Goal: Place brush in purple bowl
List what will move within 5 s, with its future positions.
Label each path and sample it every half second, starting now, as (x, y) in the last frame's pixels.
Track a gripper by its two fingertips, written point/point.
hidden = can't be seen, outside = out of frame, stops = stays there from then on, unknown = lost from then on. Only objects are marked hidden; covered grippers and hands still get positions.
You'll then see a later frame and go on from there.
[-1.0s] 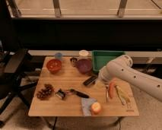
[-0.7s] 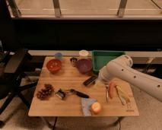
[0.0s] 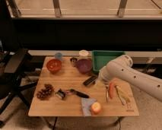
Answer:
robot's right gripper: (96, 88)/(101, 72) (96, 88)/(101, 72) (96, 88)/(101, 72) (95, 88)/(99, 72) (91, 89)/(95, 74) (88, 91)/(91, 76) (87, 92)/(90, 77) (84, 95)/(85, 80) (79, 96)/(80, 81) (77, 99)/(78, 83) (77, 98)/(77, 88)

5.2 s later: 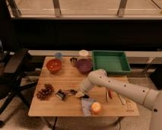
black-handled dish brush: (72, 94) (73, 96) (78, 91) (83, 86) (85, 82) (88, 79) (92, 76) (96, 70) (95, 64) (94, 61) (94, 61)
robot's right gripper: (77, 96)/(77, 90) (78, 93)/(78, 93) (81, 88)/(81, 87) (87, 83)/(87, 83) (89, 79)/(90, 78) (89, 79)/(90, 78) (96, 74)/(97, 73) (100, 69)/(101, 69) (100, 62)/(100, 61) (97, 61)/(99, 59) (95, 64)/(100, 56)

